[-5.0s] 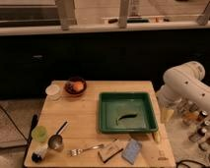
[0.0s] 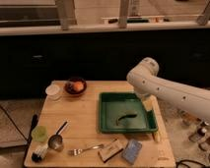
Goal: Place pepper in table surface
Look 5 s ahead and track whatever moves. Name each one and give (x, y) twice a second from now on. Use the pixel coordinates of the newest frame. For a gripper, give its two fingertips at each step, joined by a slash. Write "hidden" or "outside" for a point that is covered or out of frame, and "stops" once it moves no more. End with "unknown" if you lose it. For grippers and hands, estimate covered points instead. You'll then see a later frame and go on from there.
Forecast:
robot's right gripper: (146, 108)/(134, 89) (146, 107)/(133, 89) (146, 106)/(133, 89) (146, 106)/(132, 89) (145, 105)/(130, 90) (144, 106)/(129, 91) (143, 107)/(129, 92) (143, 108)/(129, 93) (144, 108)/(130, 94) stops

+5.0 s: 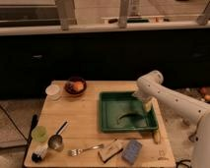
green plastic tray: (128, 112) (129, 112) (130, 112) (132, 112) (133, 111) (134, 111) (135, 111) (136, 111) stops
green chili pepper: (127, 116) (128, 115) (130, 115) (131, 115) (132, 115) (133, 115) (134, 114) (135, 114) stops
yellow banana: (157, 135) (158, 135) (158, 135) (159, 134) (159, 134) (160, 134) (161, 134) stops
robot's right gripper: (145, 109)/(131, 95) (145, 110)/(132, 95) (146, 110)/(133, 95) (147, 110)/(134, 95) (148, 110)/(136, 95) (150, 110)/(137, 94) (151, 110)/(139, 94) (152, 109)/(140, 93) (153, 109)/(141, 94) (151, 111)/(138, 96) (148, 113)/(134, 99)

